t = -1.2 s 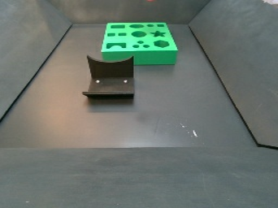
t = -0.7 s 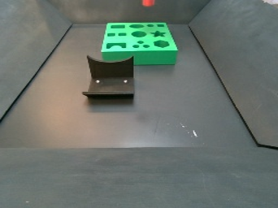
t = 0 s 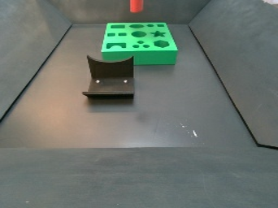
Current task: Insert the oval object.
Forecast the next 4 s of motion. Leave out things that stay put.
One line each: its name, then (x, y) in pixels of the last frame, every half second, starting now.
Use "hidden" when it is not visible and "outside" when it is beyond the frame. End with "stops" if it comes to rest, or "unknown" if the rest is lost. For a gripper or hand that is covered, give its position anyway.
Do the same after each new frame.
red oval peg: (136, 6) (138, 8) (138, 10) (138, 11) (137, 12) stops

